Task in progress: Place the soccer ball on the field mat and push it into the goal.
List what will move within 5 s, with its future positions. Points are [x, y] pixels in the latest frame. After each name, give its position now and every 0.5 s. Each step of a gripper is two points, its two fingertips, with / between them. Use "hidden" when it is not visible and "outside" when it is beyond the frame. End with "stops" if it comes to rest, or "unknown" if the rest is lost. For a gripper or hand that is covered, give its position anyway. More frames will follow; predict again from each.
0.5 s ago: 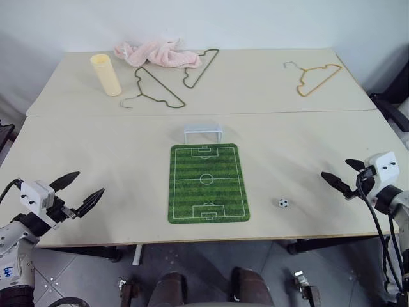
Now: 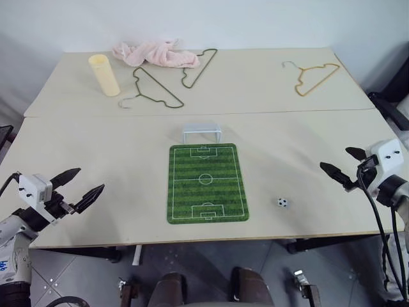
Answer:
small black-and-white soccer ball: [282, 203] [282, 203] [282, 203] [274, 192] [259, 175] [237, 187] [215, 199] [201, 207] stops
left gripper: [81, 168]/[105, 185] [102, 167]/[121, 187] [123, 166]/[138, 190] [129, 165]/[143, 190] [132, 166]/[145, 191] [129, 174]/[143, 200] [127, 182]/[140, 209] [126, 185]/[139, 213] [126, 180]/[140, 207] [128, 176]/[142, 203] [130, 176]/[143, 203]
right gripper: [345, 149]/[320, 163] [316, 166]/[301, 186] [286, 183]/[282, 209] [268, 179]/[266, 200] [252, 169]/[252, 180] [230, 182]/[230, 193] [208, 195]/[209, 205] [193, 202]/[195, 214] [191, 199]/[195, 216] [193, 198]/[197, 212] [198, 202]/[200, 207]

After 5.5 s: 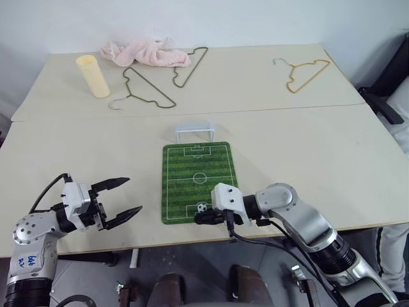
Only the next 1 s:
small black-and-white soccer ball: [202, 208] [198, 134] [206, 138]
left gripper: [130, 178]/[142, 206] [129, 169]/[142, 197] [122, 160]/[139, 184]
right gripper: [194, 217]/[196, 222] [210, 124]/[211, 127] [242, 150]/[240, 157]

